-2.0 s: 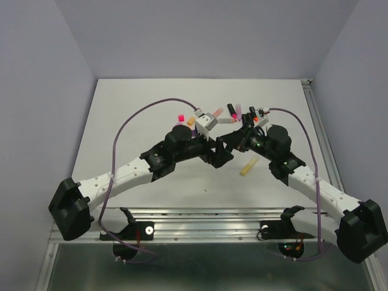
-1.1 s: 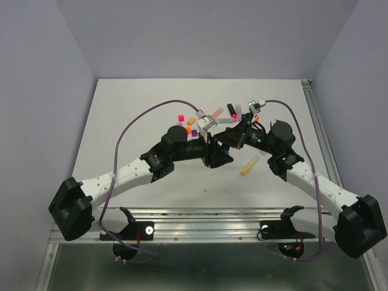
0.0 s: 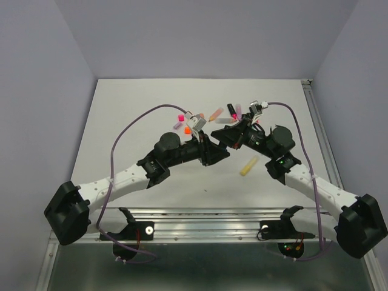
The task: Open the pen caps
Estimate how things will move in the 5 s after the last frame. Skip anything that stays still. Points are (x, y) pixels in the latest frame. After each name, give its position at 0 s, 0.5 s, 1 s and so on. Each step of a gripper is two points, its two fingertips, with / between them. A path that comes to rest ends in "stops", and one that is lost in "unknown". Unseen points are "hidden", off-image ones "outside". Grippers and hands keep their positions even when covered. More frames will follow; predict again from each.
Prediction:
black highlighter with blue tip: (224, 140) (220, 137) (226, 138) (231, 130) (241, 104) (247, 111) (247, 121) (245, 124) (238, 129) stops
blue cap: hidden (218, 150) (222, 149) (224, 150) (219, 169) hidden hidden (199, 134) (199, 134) (199, 134) hidden
robot's left gripper: (227, 151)/(230, 153) (223, 152)/(225, 154) (225, 150)/(229, 154) (228, 149)/(230, 150) (221, 170)/(223, 171) (204, 143)/(207, 142) (196, 132)/(199, 132) (195, 133)/(200, 132) (193, 130)/(205, 130) (190, 125)/(208, 123) (187, 133)/(204, 132)
robot's right gripper: (212, 130)/(213, 130) (208, 133)/(209, 132) (213, 130)/(213, 129) (217, 127)/(217, 126) (237, 89)/(238, 90) (246, 93)/(248, 94) (245, 118)/(247, 119) (244, 119)/(246, 119) (239, 118)/(249, 122) (246, 112)/(264, 119) (251, 137)/(269, 141)

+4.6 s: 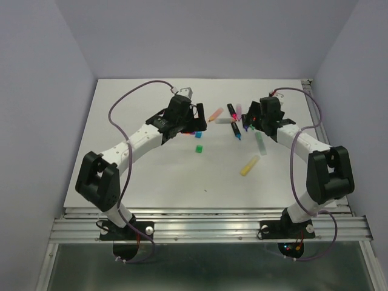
pale green highlighter: (261, 145) (260, 145) (259, 145) (254, 139) (232, 146) (212, 157) (211, 156) (206, 173) (203, 188) (207, 175) hidden
pale green cap: (259, 136) hidden hidden (250, 122) (229, 135) (208, 148) (208, 146) (202, 129) (194, 104) hidden hidden
robot's left gripper: (187, 127)/(206, 126) (187, 133)/(205, 131) (185, 134)/(203, 132) (187, 136)/(204, 134) (194, 132)/(209, 129) (200, 138)/(214, 133) (211, 141)/(212, 140) (207, 141)/(210, 140) (192, 102)/(194, 100) (183, 131)/(187, 130) (184, 142)/(187, 141)
robot's right gripper: (248, 120)/(267, 127) (252, 140)/(268, 144) (256, 143)/(260, 144) (256, 137)/(260, 138) (216, 154)/(220, 153) (209, 157)/(212, 155) (207, 153)/(211, 152) (204, 157)/(207, 155) (198, 191)/(201, 188) (214, 159)/(219, 159) (220, 136)/(224, 135)

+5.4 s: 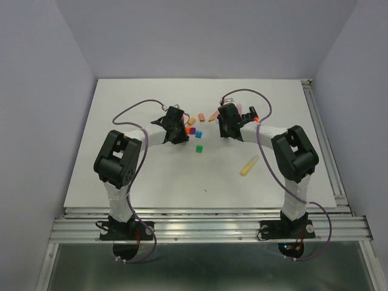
yellow highlighter: (252, 163) (252, 163) (252, 163) (252, 163) (252, 163) (252, 163) (248, 162) (233, 148) hidden hidden (231, 146)
yellow cap: (244, 172) (244, 172) (244, 172) (244, 172) (244, 172) (244, 172) (244, 172) (232, 158) hidden hidden hidden
robot's left gripper: (184, 141)/(188, 140) (185, 141)/(191, 139) (182, 142)/(195, 138) (174, 128)/(190, 125) (164, 133)/(180, 131) (163, 134)/(179, 131) (176, 137)/(191, 136) (219, 160)/(232, 164) (226, 159)/(237, 163) (228, 161)/(235, 163) (228, 162)/(233, 163)
robot's right gripper: (224, 131)/(228, 131) (227, 132)/(231, 131) (222, 119)/(236, 118) (246, 135)/(265, 142) (248, 158)/(266, 167) (247, 159)/(260, 165) (249, 160)/(253, 161) (232, 144)/(236, 146) (225, 144)/(229, 146) (226, 146)/(229, 148) (229, 143)/(232, 145)

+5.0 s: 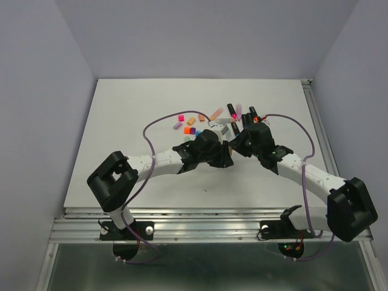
yellow highlighter: (231, 146) (235, 140) (243, 126) (239, 129) (236, 131) (239, 129) (248, 123) (249, 129) (247, 136) (244, 142) (244, 142)
yellow cap: hidden hidden (237, 132) (235, 139) (233, 140) (232, 150) (228, 178) hidden hidden (180, 143) (178, 143)
robot's left gripper: (229, 162)/(233, 163) (225, 168)/(229, 168) (212, 174)/(213, 174) (222, 150)/(239, 153) (230, 148)/(240, 150) (231, 151)/(235, 151) (226, 175)/(229, 176) (191, 146)/(195, 145) (182, 141)/(186, 140) (176, 142)/(186, 140) (159, 127)/(178, 121)
robot's right gripper: (229, 143)/(232, 145) (232, 135)/(236, 138) (245, 116)/(249, 119) (237, 127)/(241, 130) (234, 130)/(237, 133) (233, 130)/(236, 133) (250, 114)/(254, 117) (249, 124)/(254, 126) (245, 137)/(249, 139) (243, 135)/(253, 140) (258, 123)/(275, 135)

